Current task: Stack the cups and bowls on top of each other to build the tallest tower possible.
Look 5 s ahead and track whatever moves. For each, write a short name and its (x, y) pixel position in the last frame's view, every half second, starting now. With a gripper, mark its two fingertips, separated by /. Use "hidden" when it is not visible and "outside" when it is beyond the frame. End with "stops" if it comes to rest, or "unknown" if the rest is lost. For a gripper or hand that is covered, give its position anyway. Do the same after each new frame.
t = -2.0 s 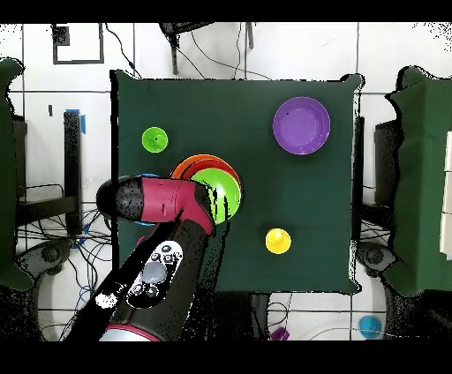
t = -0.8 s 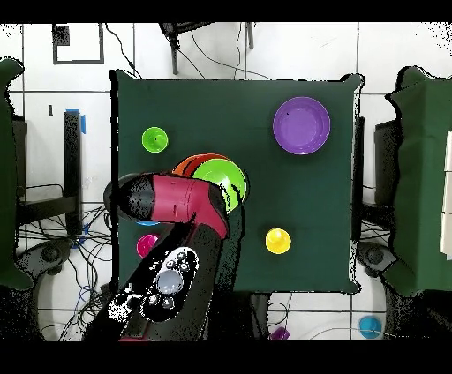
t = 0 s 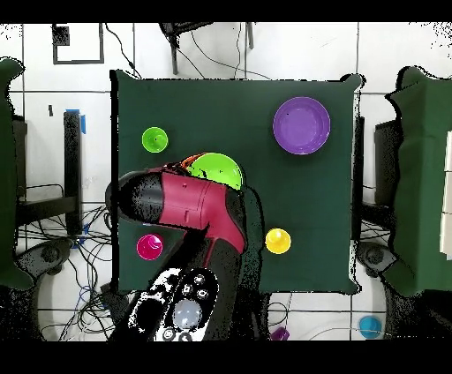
gripper: (193, 173)/(207, 181) (205, 173)/(218, 182) (233, 166)/(245, 176) (246, 161)/(258, 171) (242, 157)/(254, 167) (240, 154)/(253, 163) (243, 142)/(256, 152) (246, 135)/(259, 145) (253, 131)/(266, 141) (257, 121)/(270, 130) (254, 111)/(268, 120)

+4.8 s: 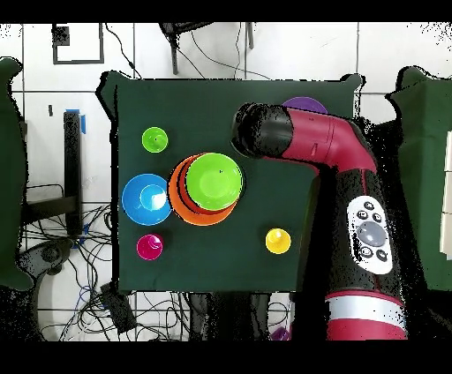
gripper: (257, 116)/(270, 125) (251, 106)/(265, 115) (249, 99)/(263, 107) (242, 98)/(255, 106) (238, 99)/(252, 107) (248, 100)/(261, 108) (252, 90)/(266, 98) (255, 76)/(270, 85) (256, 64)/(270, 73) (239, 53)/(253, 61) (226, 55)/(240, 62)

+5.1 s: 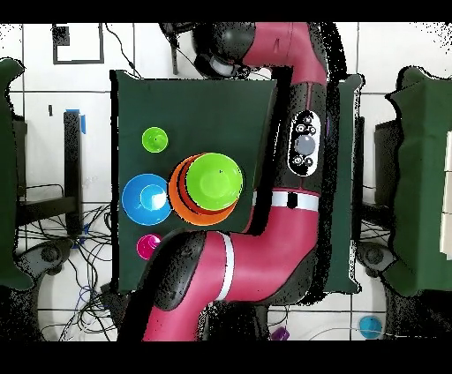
gripper: (225, 54)/(239, 61) (233, 48)/(248, 55) (257, 49)/(272, 55) (273, 56)/(287, 61) (271, 58)/(285, 63) (263, 54)/(278, 59) (262, 58)/(277, 63) (267, 74)/(281, 77) (271, 85)/(286, 88) (271, 90)/(285, 92) (267, 94)/(281, 96)

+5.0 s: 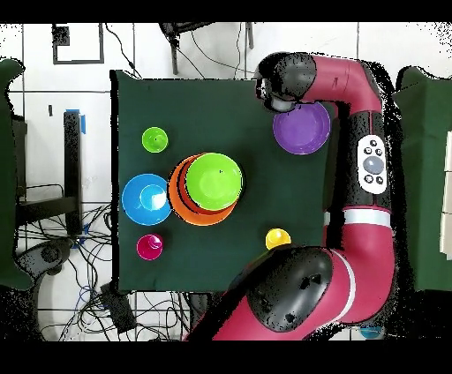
purple bowl: (302, 126) (302, 126) (302, 126) (301, 126) (294, 122) (291, 120) (290, 119) (296, 119) (301, 120) (301, 118) (294, 114)
gripper: (267, 94)/(281, 96) (269, 99)/(283, 101) (270, 100)/(284, 102) (267, 105)/(281, 107) (260, 116)/(273, 118) (261, 116)/(274, 118) (267, 114)/(267, 114) (270, 112)/(270, 112) (275, 109)/(275, 109) (279, 104)/(279, 104) (281, 101)/(282, 101)

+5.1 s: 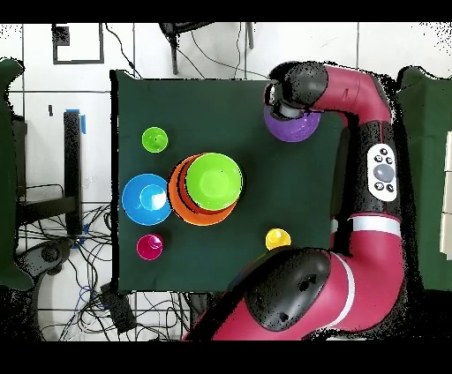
gripper: (279, 101)/(284, 102) (276, 105)/(290, 108) (272, 109)/(286, 111) (251, 110)/(264, 112) (231, 111)/(245, 112) (235, 111)/(249, 112) (240, 113)/(253, 114) (241, 112)/(254, 114) (241, 112)/(254, 114) (246, 109)/(260, 111) (255, 104)/(268, 107)

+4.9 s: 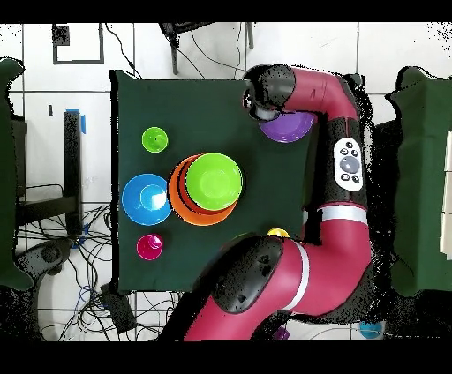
purple bowl: (285, 114) (285, 114) (286, 115) (287, 116) (290, 113) (291, 112) (288, 107) (280, 103) (270, 102) (270, 102) (278, 97)
gripper: (255, 104)/(268, 107) (253, 109)/(266, 111) (251, 113)/(263, 116) (256, 109)/(267, 111) (265, 103)/(267, 104) (266, 102)/(268, 102) (263, 96)/(263, 96) (252, 90)/(252, 90) (240, 96)/(240, 96) (245, 91)/(245, 91) (246, 95)/(246, 95)

